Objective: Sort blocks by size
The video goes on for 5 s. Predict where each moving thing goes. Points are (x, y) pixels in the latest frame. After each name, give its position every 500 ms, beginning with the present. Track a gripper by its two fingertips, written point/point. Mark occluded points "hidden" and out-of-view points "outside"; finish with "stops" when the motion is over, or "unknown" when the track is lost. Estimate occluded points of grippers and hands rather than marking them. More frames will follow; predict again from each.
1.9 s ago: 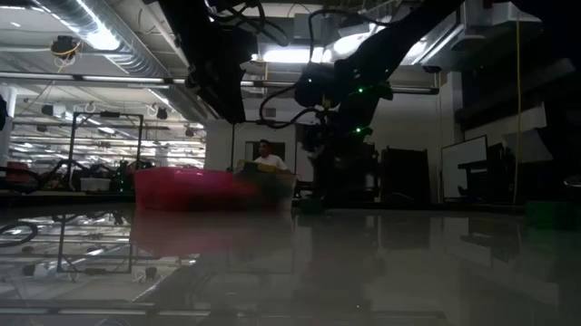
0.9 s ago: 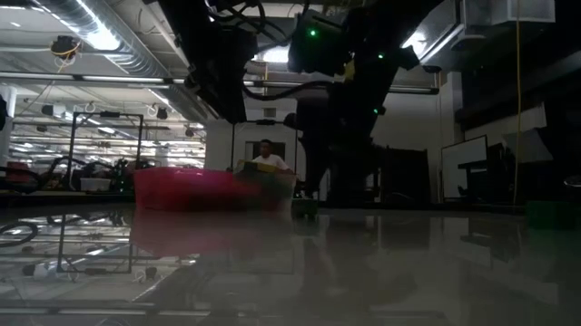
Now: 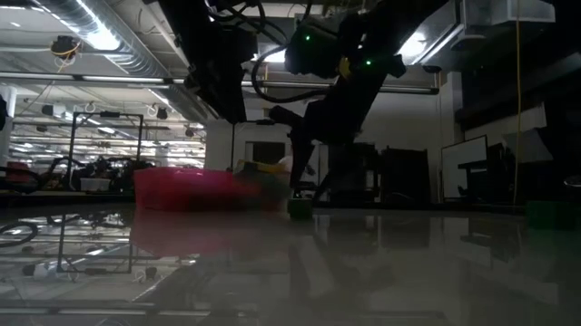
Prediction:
small green block: (300, 209) (295, 208) (296, 209) (287, 200) (267, 181) (258, 175) (249, 169) stops
robot's left gripper: (234, 121)/(242, 121) (234, 121)/(242, 121) (234, 121)/(242, 121) (234, 121)/(242, 121) (217, 113)/(225, 115) (205, 93)/(213, 94) stops
robot's right gripper: (313, 192)/(293, 180) (310, 210)/(290, 199) (312, 216)/(298, 207) (307, 211)/(299, 205) (266, 163)/(261, 157) (248, 129)/(247, 124) (249, 144)/(248, 140) (251, 153)/(251, 148) (261, 133)/(260, 127) (314, 122)/(312, 120) (411, 128)/(406, 132)

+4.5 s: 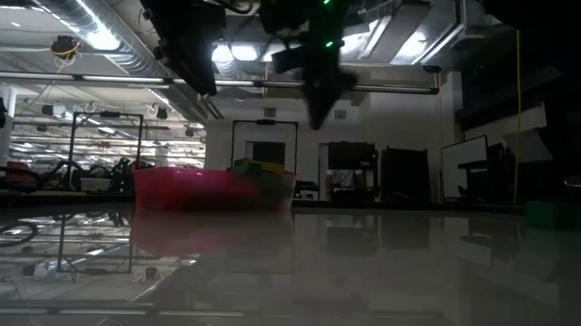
large green block: (551, 216) (551, 216) (551, 216) (551, 216) (551, 216) (551, 216) (545, 216) (540, 216) (536, 216) stops
robot's right gripper: (314, 122)/(312, 120) (411, 128)/(406, 132) (536, 157)/(528, 159) outside/(574, 190) (541, 190)/(531, 185) (573, 191)/(557, 189) (562, 197)/(544, 196) (554, 198)/(537, 197) (553, 196)/(537, 195) (542, 176)/(527, 176) (530, 178)/(510, 178)

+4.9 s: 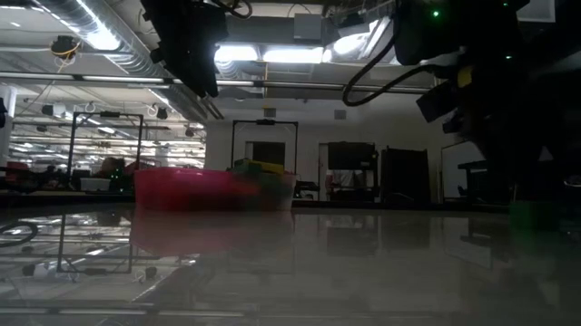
large green block: (535, 216) (533, 216) (532, 216) (434, 147) (337, 77) (290, 29) (284, 12) (283, 12) (283, 12) hidden hidden
robot's left gripper: (205, 96)/(214, 96) (205, 96)/(214, 96) (205, 96)/(215, 96) (207, 94)/(213, 96) (246, 56)/(245, 60) (279, 22)/(276, 28) (290, 11)/(289, 18) (291, 8)/(290, 16) (291, 9)/(290, 16) (285, 20)/(285, 26) (212, 96)/(211, 102)
robot's right gripper: (528, 178)/(512, 178) (573, 200)/(534, 197) (556, 225)/(534, 222) (375, 179)/(367, 177) (286, 69)/(286, 77) outside/(276, 10) outside outside/(273, 1) outside/(273, 1) outside/(274, 17) (335, 41)/(333, 65)

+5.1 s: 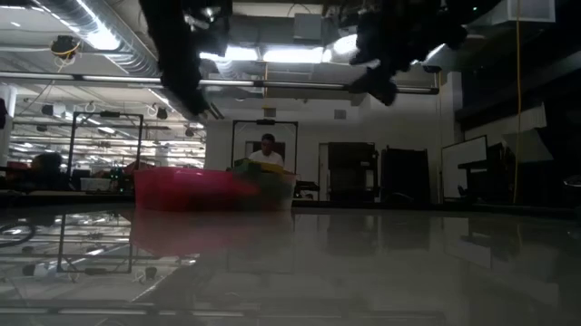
blue block: hidden hidden hidden hidden hidden hidden (554, 218) (363, 135) (317, 67) (311, 34) (310, 32)
robot's left gripper: (198, 105)/(198, 111) (172, 152)/(178, 157) (174, 154)/(183, 158) (179, 153)/(189, 157) (179, 153)/(189, 157) (179, 153)/(189, 157) (190, 150)/(201, 152) (247, 119)/(252, 121) (286, 54)/(287, 57) (299, 38)/(302, 40) (315, 32)/(319, 37)
robot's right gripper: (349, 52)/(347, 78) (427, 81)/(417, 110) (571, 121)/(549, 135) outside outside outside (565, 220)/(557, 217) (337, 115)/(339, 126) (306, 41)/(304, 59) (304, 6)/(300, 26) (304, 7)/(300, 28)

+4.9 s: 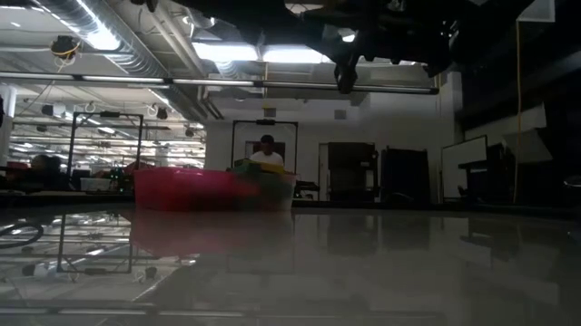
robot's left gripper: (315, 32)/(319, 38) (315, 35)/(317, 39) (287, 81)/(290, 85) (202, 143)/(204, 151) (193, 158)/(199, 165) (191, 158)/(199, 165) (191, 158)/(200, 165) (191, 158)/(200, 165) (191, 158)/(200, 165) (207, 153)/(217, 159) (282, 113)/(294, 97)
robot's right gripper: (304, 7)/(300, 27) (304, 6)/(299, 32) (320, 36)/(317, 57) (390, 77)/(388, 101) (477, 81)/(476, 114) outside outside outside outside outside (406, 157)/(413, 164)

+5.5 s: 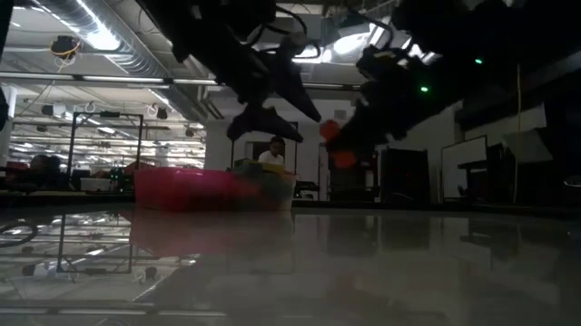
small green block: (246, 167) (246, 167) (246, 167) (246, 167) (246, 167) (246, 167) (246, 167) (246, 167) (250, 167) (254, 167) (258, 168)
red block: (338, 144) (323, 150) (315, 145) (310, 146) (300, 143) (257, 128) (242, 136) (227, 144) (227, 151) (230, 158) (232, 164)
robot's left gripper: (300, 137)/(316, 119) (310, 143)/(326, 124) (304, 149)/(320, 132) (307, 150)/(318, 138) (307, 148)/(313, 142) (246, 129)/(251, 125) (222, 135)/(227, 133) (217, 146)/(221, 145) (226, 149)/(230, 147) (230, 159)/(233, 158) (226, 161)/(231, 160)
robot's right gripper: (329, 141)/(335, 142) (312, 153)/(319, 149) (306, 143)/(313, 140) (300, 139)/(307, 138) (299, 140)/(310, 138) (402, 154)/(395, 155) (470, 181)/(459, 180) (467, 180)/(456, 179) stops

